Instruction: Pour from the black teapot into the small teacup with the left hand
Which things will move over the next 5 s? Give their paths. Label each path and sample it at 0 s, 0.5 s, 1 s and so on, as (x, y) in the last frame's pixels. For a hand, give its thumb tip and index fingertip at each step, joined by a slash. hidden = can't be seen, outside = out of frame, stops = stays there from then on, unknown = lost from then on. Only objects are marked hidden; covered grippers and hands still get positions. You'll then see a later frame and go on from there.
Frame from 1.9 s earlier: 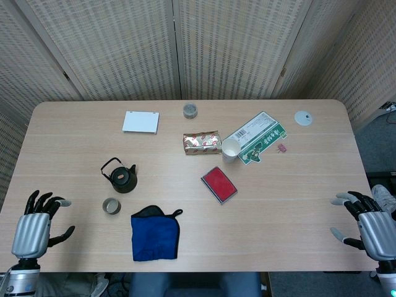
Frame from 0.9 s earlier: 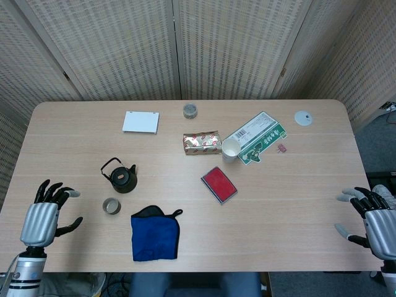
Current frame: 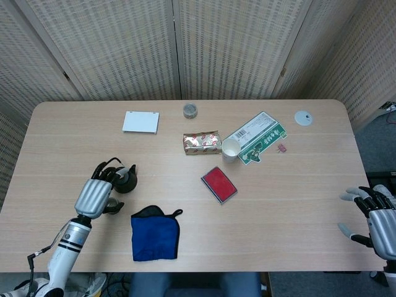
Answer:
black teapot: (121, 177) (121, 177) (121, 177) (121, 177) (120, 175) (118, 168) (115, 158) stops
left robot hand: (123, 204)/(127, 170) (125, 198)/(132, 163) (128, 194)/(135, 160) (128, 190)/(136, 157) (125, 185)/(131, 153) (119, 178)/(124, 146) (113, 163)/(113, 137) (117, 163)/(113, 136) (123, 147)/(114, 132) stops
right robot hand: (339, 224)/(340, 197) (340, 224)/(341, 196) (341, 223)/(343, 197) (342, 223)/(344, 197) (344, 223)/(346, 197) (345, 223)/(347, 197) (347, 224)/(349, 197) (346, 224)/(348, 197) (345, 224)/(347, 197) (346, 225)/(348, 198) (348, 226)/(351, 199)

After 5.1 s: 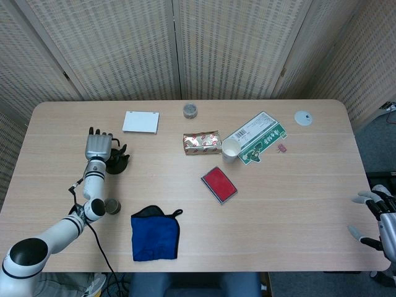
black teapot: (115, 159) (115, 163) (114, 165) (111, 166) (111, 166) (111, 166) (111, 166) (111, 166) (111, 167) (110, 170) (110, 171)
left robot hand: (126, 145)/(111, 135) (128, 145)/(115, 138) (123, 150)/(109, 142) (110, 165)/(99, 157) (115, 172)/(105, 164) (119, 177)/(112, 165) (121, 176)/(112, 167) (123, 176)/(112, 170) (122, 178)/(110, 172) (120, 181)/(108, 175) (124, 183)/(111, 177)
right robot hand: (349, 226)/(351, 199) (349, 226)/(351, 199) (345, 226)/(348, 199) (341, 225)/(343, 198) (343, 225)/(345, 198) (345, 226)/(347, 199) (346, 226)/(349, 199) stops

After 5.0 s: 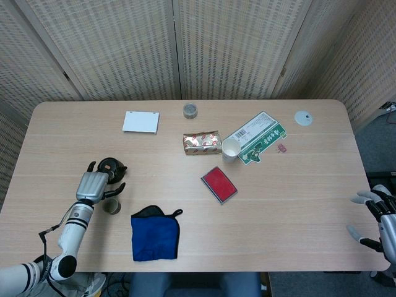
black teapot: (110, 171) (110, 172) (111, 174) (109, 176) (106, 175) (98, 173) (93, 174) (91, 182) (94, 187) (93, 194) (91, 196)
left robot hand: (124, 183)/(111, 177) (123, 187)/(110, 180) (123, 187)/(109, 181) (121, 181)/(108, 176) (116, 174)/(102, 171) (103, 165)/(94, 168) (102, 163)/(88, 166) (101, 167)/(86, 170) (105, 178)/(90, 178) (103, 186)/(92, 186) (106, 191)/(95, 189)
right robot hand: (348, 226)/(351, 199) (347, 226)/(350, 199) (347, 226)/(350, 199) (347, 224)/(350, 197) (348, 225)/(351, 197) (347, 225)/(350, 198) (345, 225)/(348, 198) (341, 224)/(343, 196) (340, 222)/(342, 196) (342, 220)/(345, 193) (343, 218)/(346, 191)

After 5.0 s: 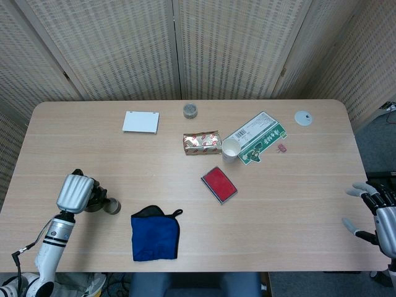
black teapot: (91, 196) (88, 196) (86, 194) (84, 193) (83, 192) (83, 192) (83, 192) (83, 192) (86, 194) (94, 194) (102, 185)
left robot hand: (106, 191)/(95, 189) (108, 192)/(98, 190) (107, 192)/(100, 190) (107, 192)/(101, 191) (106, 193)/(101, 191) (105, 193)/(100, 191) (105, 193)/(101, 191) (105, 193)/(101, 191) (107, 194)/(101, 191) (106, 187)/(95, 186) (108, 173)/(94, 177)

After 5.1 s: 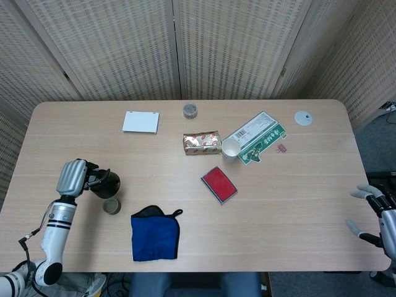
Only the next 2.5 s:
black teapot: (103, 183) (108, 179) (112, 176) stops
left robot hand: (109, 170)/(94, 175) (114, 163)/(101, 170) (120, 162)/(106, 169) (123, 166)/(110, 169) (124, 169)/(111, 165) (120, 167)/(111, 158)

